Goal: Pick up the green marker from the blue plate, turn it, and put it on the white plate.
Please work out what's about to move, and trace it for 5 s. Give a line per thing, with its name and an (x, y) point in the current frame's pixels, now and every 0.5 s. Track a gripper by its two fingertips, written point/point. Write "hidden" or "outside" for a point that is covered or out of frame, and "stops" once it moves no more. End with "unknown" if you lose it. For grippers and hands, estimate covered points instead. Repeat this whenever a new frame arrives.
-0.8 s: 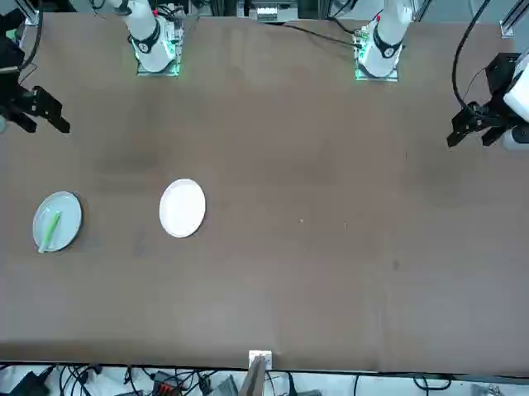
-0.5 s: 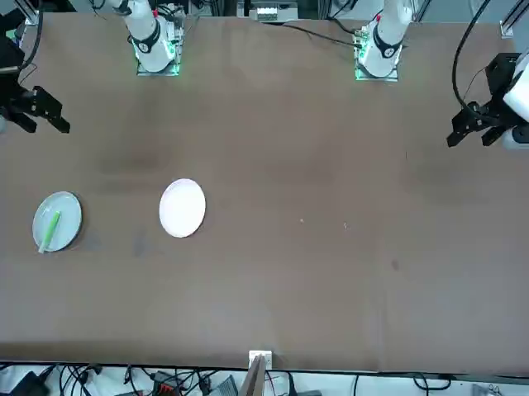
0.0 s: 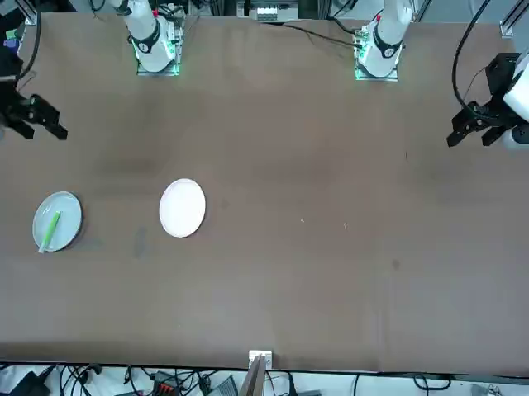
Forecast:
green marker: (50, 232) (50, 232) (50, 232) (50, 232) (50, 232) (50, 232) (50, 232) (47, 234) (59, 231) (84, 226) (130, 227)
left gripper: (65, 138)/(31, 138) (44, 169)/(12, 166) (47, 191)/(20, 186) (51, 212)/(28, 206) (55, 225)/(34, 219) (58, 231)/(39, 225) (59, 234)/(42, 228) (55, 236)/(43, 232) (66, 234)/(55, 231) (91, 232)/(79, 231) (134, 235)/(124, 237)

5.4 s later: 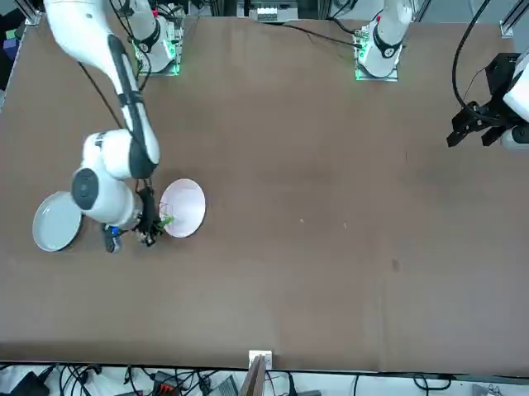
green marker: (156, 227) (167, 221) (178, 215) (182, 211) stops
left gripper: (155, 240)/(150, 244) (164, 235)/(159, 242) (174, 230)/(169, 239) (180, 226)/(175, 234) (181, 224)/(176, 234) (168, 227)/(162, 239) (138, 229)/(129, 238) (104, 225)/(92, 228) (76, 214)/(58, 210) (63, 186)/(38, 181) (62, 151)/(27, 146)

